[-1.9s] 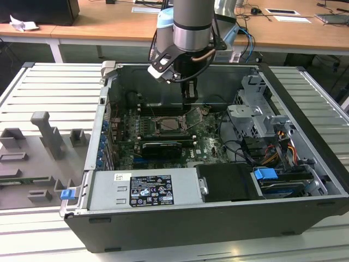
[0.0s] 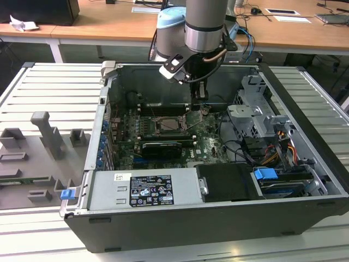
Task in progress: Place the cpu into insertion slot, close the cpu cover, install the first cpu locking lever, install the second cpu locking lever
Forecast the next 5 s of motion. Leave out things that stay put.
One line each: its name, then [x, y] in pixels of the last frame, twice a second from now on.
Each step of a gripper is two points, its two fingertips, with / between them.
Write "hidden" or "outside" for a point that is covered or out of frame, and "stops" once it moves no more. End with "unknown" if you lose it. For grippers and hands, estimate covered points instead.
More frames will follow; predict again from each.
gripper: [195, 112]/[195, 112] [202, 113]/[202, 113] [208, 113]/[208, 113] [209, 114]/[209, 114] [208, 116]/[208, 116] [206, 116]/[206, 116] [204, 116]/[204, 116] [202, 116]/[202, 116] stops

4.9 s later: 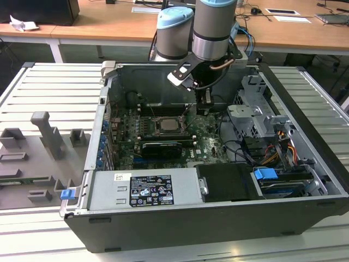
gripper: [200, 116]/[200, 116] [199, 116]/[199, 116] [198, 116]/[198, 116] [198, 116]/[198, 116] [197, 116]/[197, 116] [196, 116]/[196, 116] [196, 116]/[196, 116] [195, 116]/[195, 116] stops

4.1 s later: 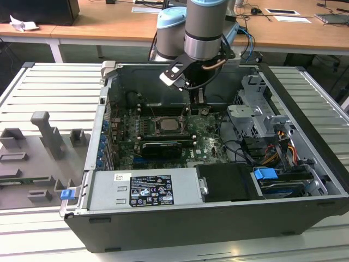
metal CPU socket cover: [185, 116] [184, 116] [184, 116] [180, 118] [175, 122] [170, 125] stops
gripper: [194, 116]/[194, 116] [193, 116]/[193, 116] [192, 116]/[192, 116] [191, 116]/[191, 116] [188, 116]/[188, 116] [185, 117]/[185, 117] [180, 118]/[180, 118] [171, 120]/[171, 120] [169, 121]/[169, 120] stops

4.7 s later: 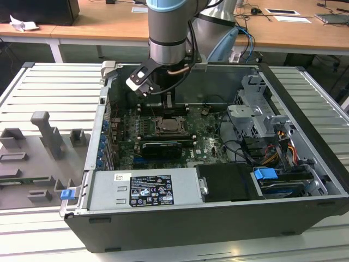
gripper: [167, 120]/[167, 120] [167, 119]/[167, 119] [168, 118]/[167, 118] [168, 115]/[168, 115] stops

